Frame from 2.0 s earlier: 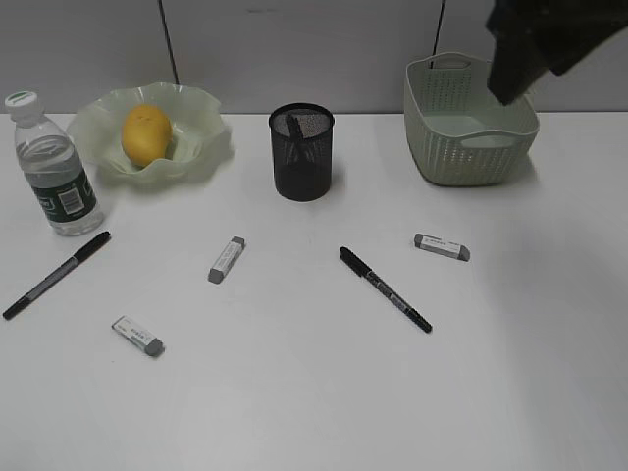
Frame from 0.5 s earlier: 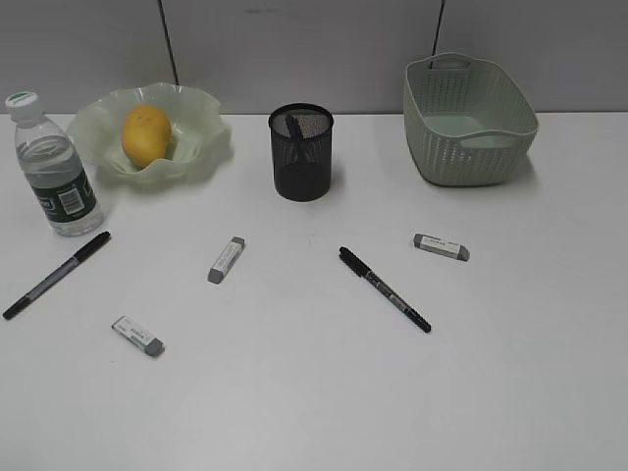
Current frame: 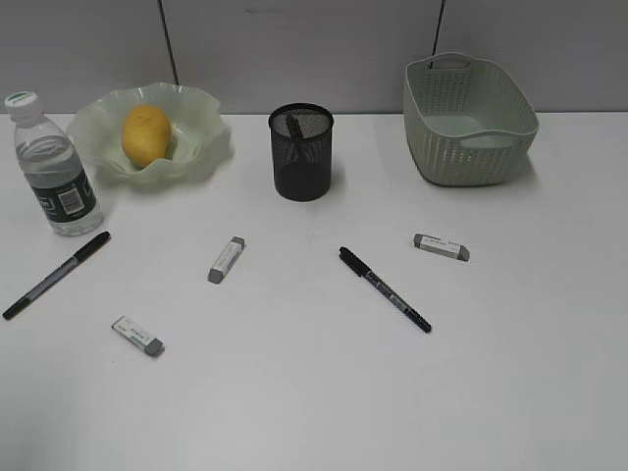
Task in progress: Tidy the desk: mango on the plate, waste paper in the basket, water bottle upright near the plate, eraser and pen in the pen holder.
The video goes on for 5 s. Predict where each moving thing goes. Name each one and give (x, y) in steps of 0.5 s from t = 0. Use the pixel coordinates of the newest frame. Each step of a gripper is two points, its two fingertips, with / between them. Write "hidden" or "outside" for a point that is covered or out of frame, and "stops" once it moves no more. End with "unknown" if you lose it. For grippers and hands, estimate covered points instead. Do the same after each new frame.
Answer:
black marker pen with grey barrel: (57, 276) (57, 276) (57, 276) (57, 276) (57, 276) (58, 275) (78, 255) (142, 176) (214, 61) (269, 46) (289, 79)
robot's left gripper: outside outside (8, 252)/(48, 267) (39, 259)/(72, 276) (53, 267)/(79, 285) (61, 269)/(83, 286) (82, 267)/(86, 270) (129, 219)/(133, 222) (225, 27)/(232, 28) (279, 25)/(286, 26) (289, 73)/(295, 74)

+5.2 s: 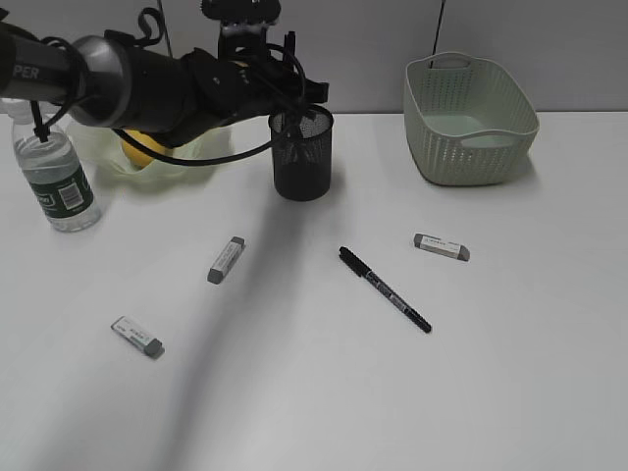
black marker pen with grey barrel: (290, 90) (296, 115) (304, 150) stops
robot's left gripper: (290, 80)/(296, 80) (279, 76)/(308, 78) (298, 26)/(330, 30) (210, 116)/(240, 125) (50, 166)/(88, 180) outside outside stops
robot's right gripper: outside outside outside outside outside outside outside outside outside (492, 229)/(538, 207) (423, 213)/(462, 197)

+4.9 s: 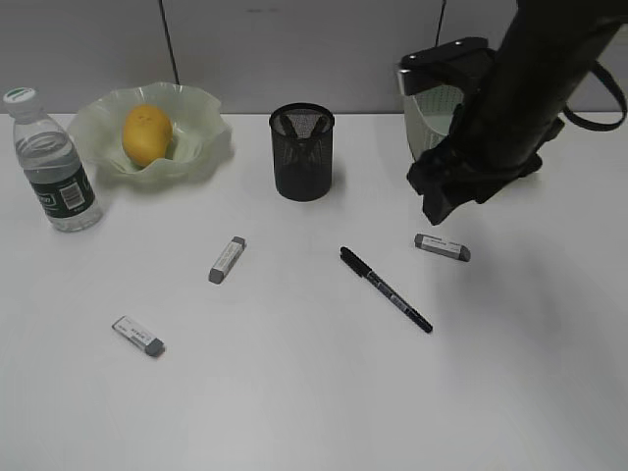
black marker pen with printed barrel: (386, 289) (386, 289) (386, 289) (386, 289) (388, 285) (401, 237) (430, 132) (363, 80) (304, 58) (297, 74) (294, 116)
robot's right gripper: (434, 212)/(475, 195) (353, 232)/(389, 213) (342, 258)/(373, 236) (346, 272)/(368, 256) (355, 274)/(363, 267) (350, 214)/(359, 208) (384, 62)/(397, 55) (346, 28)/(360, 23) (303, 25)/(316, 22) (294, 43)/(305, 39) (291, 83)/(325, 71)

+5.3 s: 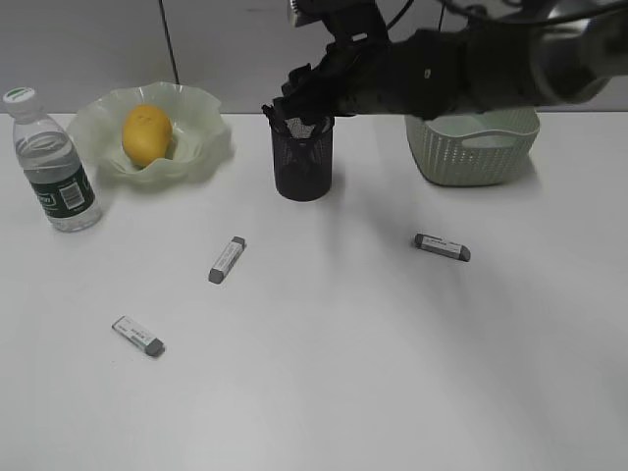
robot's left gripper: outside outside outside outside outside outside outside/(34, 302) (73, 314)/(124, 295) (97, 348)/(140, 325) (117, 352)/(157, 330) (123, 348)/(141, 339)
robot's right gripper: (293, 95)/(326, 82) (367, 152)/(398, 133) (478, 209)/(516, 184) outside outside stops

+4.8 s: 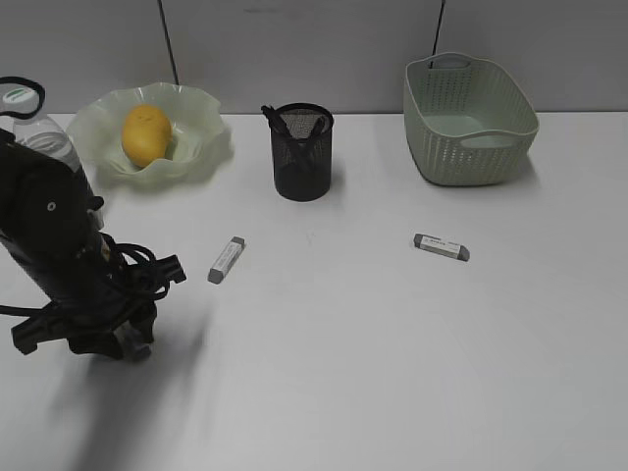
grey eraser with white sleeve: (132, 339) (143, 271) (185, 108) (229, 59) (270, 67) (289, 82) hidden hidden hidden hidden hidden
robot's left gripper: (119, 353)/(147, 338) (136, 286)/(152, 280) (179, 112)/(194, 107) (223, 38)/(236, 33) (271, 66)/(284, 62) (285, 79)/(298, 75) (295, 80)/(317, 75) (255, 61)/(288, 59) (189, 96)/(230, 106) (107, 121)/(153, 134) outside

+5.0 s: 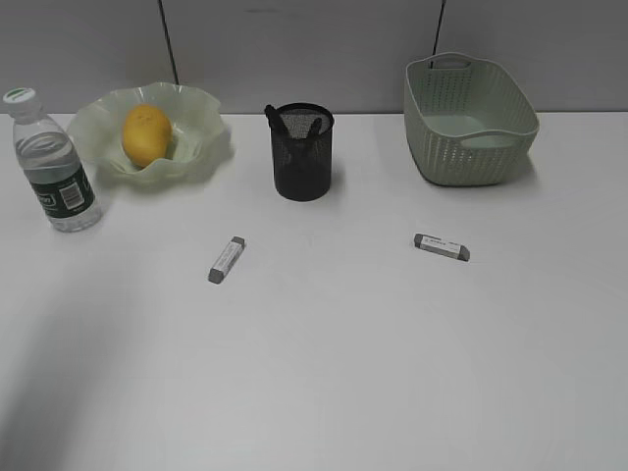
grey eraser with white sleeve: (442, 247) (442, 247) (442, 247) (442, 247) (442, 247) (442, 247) (442, 247) (442, 247) (442, 247) (441, 250) (401, 149)
robot's right gripper: outside outside outside (626, 384)/outside (490, 296)/(527, 259) (469, 221)/(498, 194) (444, 239)/(462, 212) (442, 258)/(456, 232) (438, 256)/(448, 236) (423, 246)/(428, 236) (387, 156)/(394, 148)

